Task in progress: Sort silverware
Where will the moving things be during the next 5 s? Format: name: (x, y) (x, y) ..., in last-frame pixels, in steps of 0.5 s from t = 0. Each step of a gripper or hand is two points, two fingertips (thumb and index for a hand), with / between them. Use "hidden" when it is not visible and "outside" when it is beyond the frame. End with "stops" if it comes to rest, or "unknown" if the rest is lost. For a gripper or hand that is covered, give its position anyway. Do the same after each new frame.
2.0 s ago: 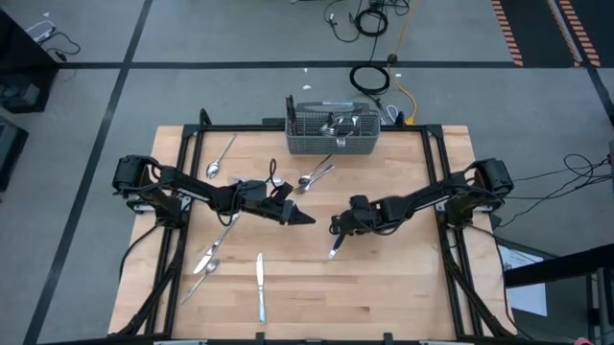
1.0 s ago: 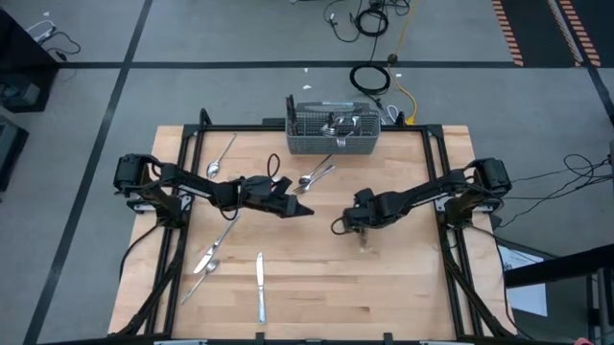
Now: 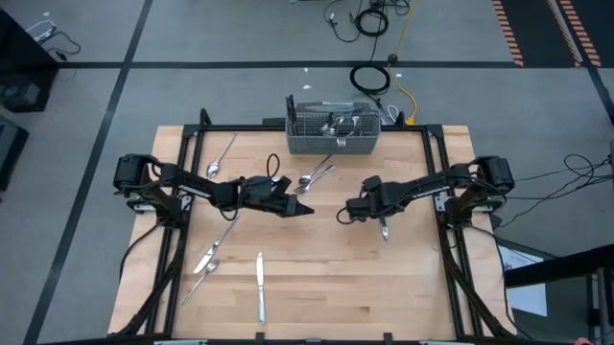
silver table knife: (379, 212) (380, 213) (384, 215) (387, 215) (386, 214) (385, 215) (387, 213) stops
robot's left gripper: (313, 211)/(314, 210) (312, 205)/(313, 204) (310, 199)/(312, 199) (311, 200)/(312, 200) (311, 200)/(312, 200) (310, 197)/(312, 197) (307, 192)/(309, 192) (306, 191)/(308, 191) (307, 190)/(309, 190) (320, 176)/(321, 176) (323, 185)/(323, 185)
robot's right gripper: (370, 202)/(383, 197) (372, 200)/(383, 198) (379, 199)/(380, 199) (376, 196)/(376, 196) (375, 195)/(383, 192) (373, 197)/(388, 193) (376, 199)/(385, 195) (379, 198)/(380, 197) (370, 196)/(371, 196) (395, 199)/(395, 199) (390, 201)/(390, 201)

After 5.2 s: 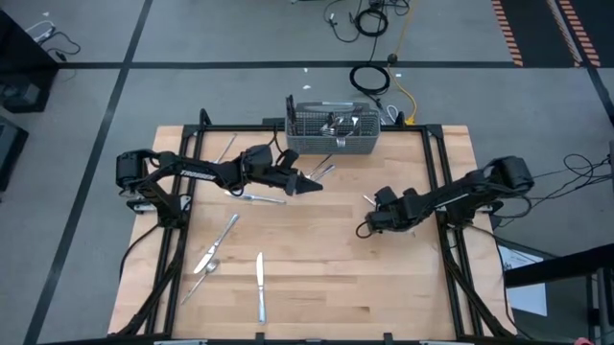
silver table knife: (390, 215) (364, 229) (338, 243) (330, 249) (336, 249) (336, 248) (334, 247) (335, 246) (338, 245) stops
robot's left gripper: (322, 187)/(323, 188) (320, 190)/(320, 191) (315, 201)/(316, 202) (315, 200)/(315, 202) (316, 200)/(317, 202) (309, 222)/(308, 226) (307, 223)/(307, 223) (310, 225)/(310, 225) stops
robot's right gripper: (382, 207)/(382, 207) (352, 212)/(352, 212) (340, 246)/(340, 246) (326, 273)/(326, 273) (348, 267)/(348, 267) (349, 261)/(349, 261) (349, 263)/(349, 263) (349, 265)/(349, 265) (347, 253)/(347, 253) (360, 251)/(364, 244) (358, 254)/(362, 241)

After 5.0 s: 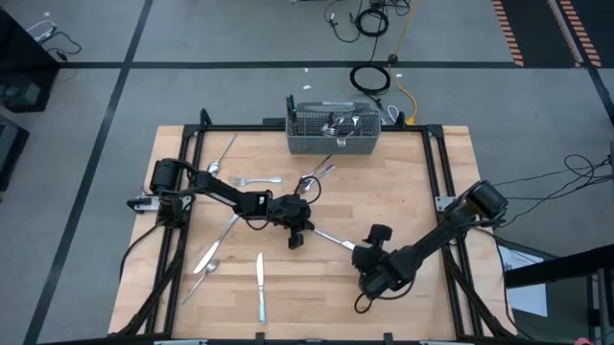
silver table knife: (339, 241) (339, 241) (342, 238) (356, 221) (364, 179) (345, 139) (324, 122) (317, 118) (306, 114) stops
robot's left gripper: (309, 229)/(309, 229) (309, 229)/(309, 229) (309, 227)/(309, 228) (298, 207)/(298, 208) (293, 203)/(294, 205) (285, 206)/(285, 207) (280, 179)/(281, 180) (257, 157)/(257, 158) (254, 154)/(255, 156) stops
robot's right gripper: (358, 254)/(362, 241) (360, 251)/(363, 244) (363, 248)/(363, 248) (373, 225)/(373, 225) (372, 185)/(372, 185) (351, 139)/(351, 139) (332, 124)/(332, 124) (325, 127)/(325, 127) (315, 122)/(315, 122) stops

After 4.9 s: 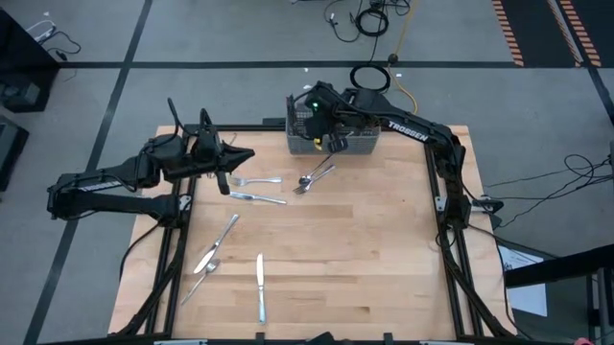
silver table knife: (305, 117) (298, 115) (296, 114) (295, 113) (293, 112) stops
human hand: outside outside (332, 343)/(332, 335) (329, 343)/(326, 330) (326, 342)/(321, 324) (325, 338)/(318, 316) (325, 332)/(316, 309) (327, 334)/(318, 311) outside outside outside
robot's left gripper: (253, 150)/(254, 152) (253, 150)/(254, 151) (253, 149)/(253, 150) (253, 148)/(253, 149) (253, 148)/(253, 149) (253, 148)/(253, 149) (253, 148)/(253, 149) (253, 148)/(253, 149) (252, 146)/(253, 148) (255, 151)/(255, 153) (234, 149)/(236, 150)
robot's right gripper: (319, 122)/(319, 122) (316, 127)/(316, 127) (310, 123)/(310, 123) (308, 121)/(308, 121) (305, 120)/(304, 119) (298, 113)/(296, 109) (299, 106)/(297, 102) (298, 105)/(296, 100) (301, 115)/(298, 110) (321, 95)/(320, 86) (386, 105)/(387, 96)

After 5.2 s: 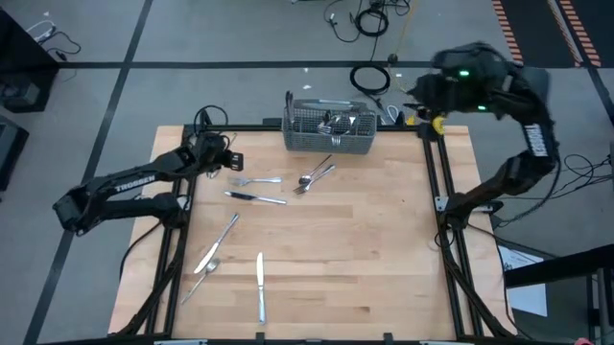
silver spoon: (221, 157) (220, 157) (220, 157) (220, 157) (220, 157) (218, 156) (218, 156) (217, 156) (217, 157) (243, 179) (244, 179)
robot's left gripper: (229, 152)/(234, 153) (223, 159)/(232, 161) (241, 162)/(248, 164) (221, 151)/(229, 153) (216, 156)/(224, 158) (215, 160)/(220, 162) (237, 157)/(238, 157) (208, 151)/(208, 151) (211, 162)/(211, 162) (242, 173)/(242, 173) (242, 170)/(247, 174)
robot's right gripper: (404, 104)/(406, 94) (425, 103)/(429, 93) (423, 106)/(426, 96) (420, 106)/(423, 96) (420, 106)/(423, 97) (419, 110)/(421, 100) (418, 111)/(421, 101) (418, 111)/(421, 101) (418, 111)/(421, 101) (418, 109)/(420, 99) (415, 118)/(416, 108)

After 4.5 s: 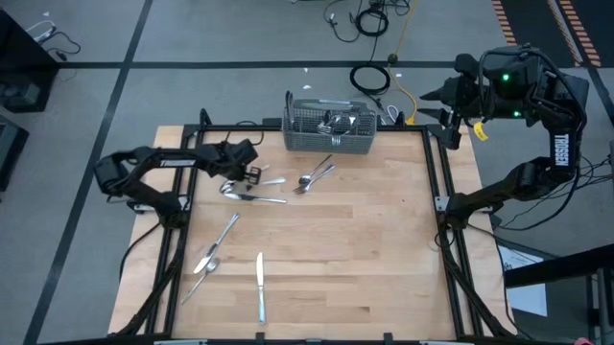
silver spoon: (243, 179) (244, 179) (244, 179) (243, 179) (245, 174) (264, 145) (289, 94) (282, 80) (295, 99) (309, 118) (319, 127)
silver table knife: (255, 197) (255, 197) (255, 197) (256, 198) (262, 200) (272, 202) stops
robot's left gripper: (242, 173)/(242, 173) (242, 170)/(247, 174) (231, 172)/(240, 179) (230, 180)/(238, 187) (244, 176)/(245, 176) (268, 155)/(268, 156) (294, 91)/(294, 91) (293, 81)/(292, 81) (326, 111)/(326, 110) (326, 112)/(325, 112) (315, 119)/(315, 119)
robot's right gripper: (418, 109)/(420, 99) (415, 118)/(416, 108) (415, 118)/(416, 108) (415, 118)/(417, 108) (416, 113)/(418, 104) (419, 106)/(421, 97) (426, 106)/(429, 96) (437, 97)/(442, 87) stops

